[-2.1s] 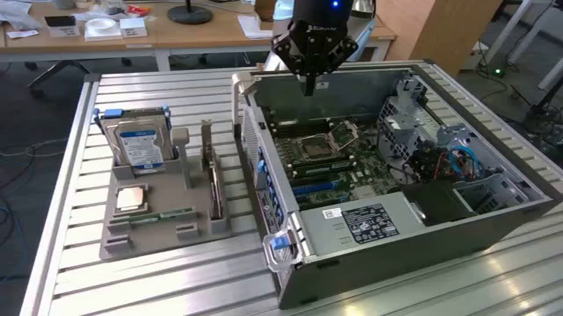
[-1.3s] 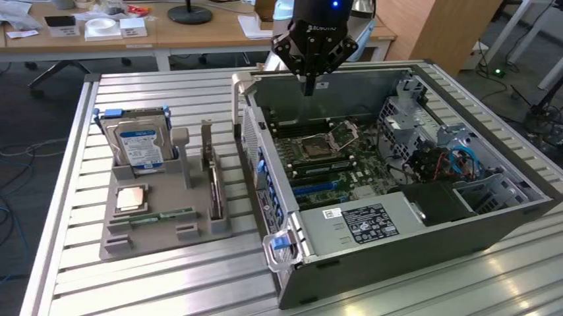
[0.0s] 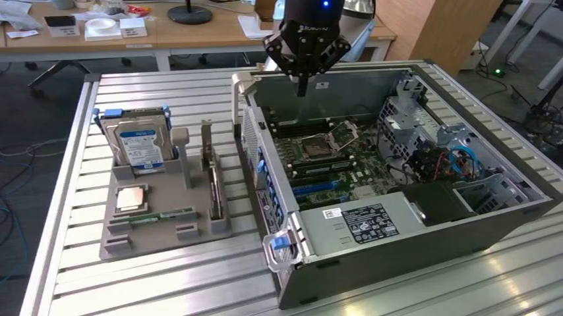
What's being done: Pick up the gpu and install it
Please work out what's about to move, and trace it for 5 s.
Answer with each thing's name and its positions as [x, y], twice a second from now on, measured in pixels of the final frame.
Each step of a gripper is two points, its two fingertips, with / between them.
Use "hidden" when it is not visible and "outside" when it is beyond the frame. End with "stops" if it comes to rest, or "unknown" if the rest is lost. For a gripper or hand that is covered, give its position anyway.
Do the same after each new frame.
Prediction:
gripper: [298, 94]/[298, 94] [292, 94]/[292, 94] [285, 95]/[285, 95] [279, 95]/[279, 95] [270, 96]/[270, 96] [260, 98]/[259, 98] [251, 99]/[251, 99] [242, 101]/[242, 101] [234, 102]/[234, 102] [226, 104]/[225, 104] [217, 106]/[216, 106]

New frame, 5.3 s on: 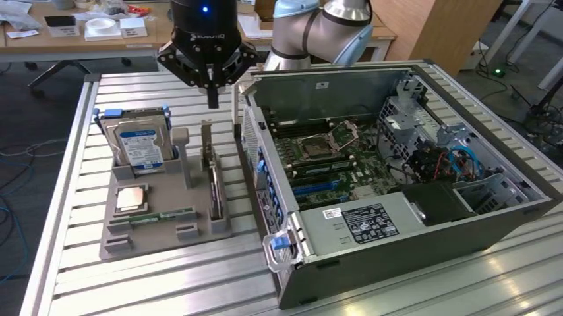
gripper: [213, 106]/[212, 106] [209, 107]/[208, 107] [209, 107]/[208, 107] [209, 109]/[209, 109] [210, 113]/[209, 113] [211, 117]/[210, 117] [211, 119]/[211, 119] [211, 120]/[210, 120] stops

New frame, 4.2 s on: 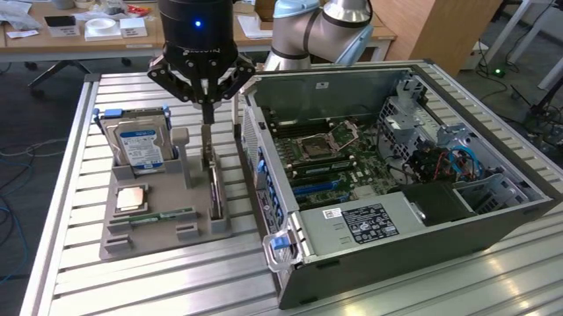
gripper: [209, 121]/[208, 121] [207, 122]/[207, 122] [207, 122]/[207, 122] [207, 122]/[207, 122] [207, 122]/[207, 122] [212, 122]/[202, 123] [218, 121]/[195, 123] [218, 122]/[195, 124] [219, 127]/[196, 128] [219, 131]/[197, 133] [219, 136]/[197, 137]

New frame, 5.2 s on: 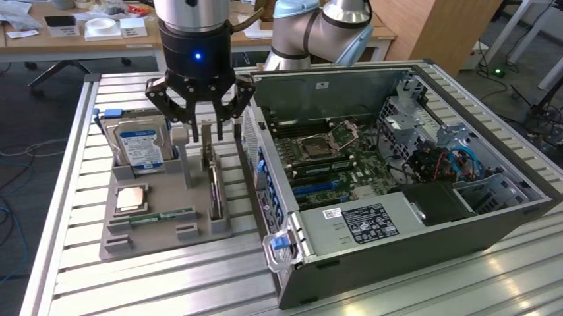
gripper: [219, 137]/[197, 139] [219, 142]/[198, 143] [219, 146]/[198, 148] [220, 150]/[199, 152] [220, 154]/[199, 156] [220, 158]/[200, 159] [220, 161]/[200, 163] [219, 165]/[200, 167] stops

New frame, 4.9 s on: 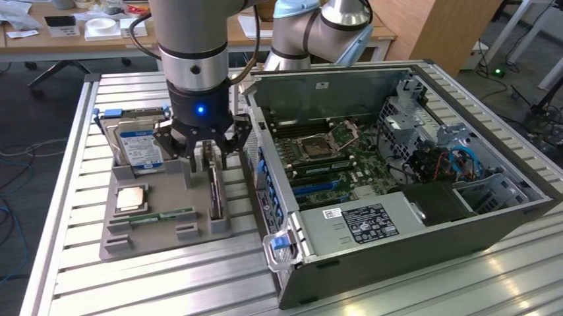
gripper: [221, 168]/[198, 170] [223, 170]/[196, 172] [223, 173]/[197, 176] [224, 175]/[197, 178] [224, 175]/[198, 178] [224, 178]/[198, 180] [225, 181]/[199, 184] stops

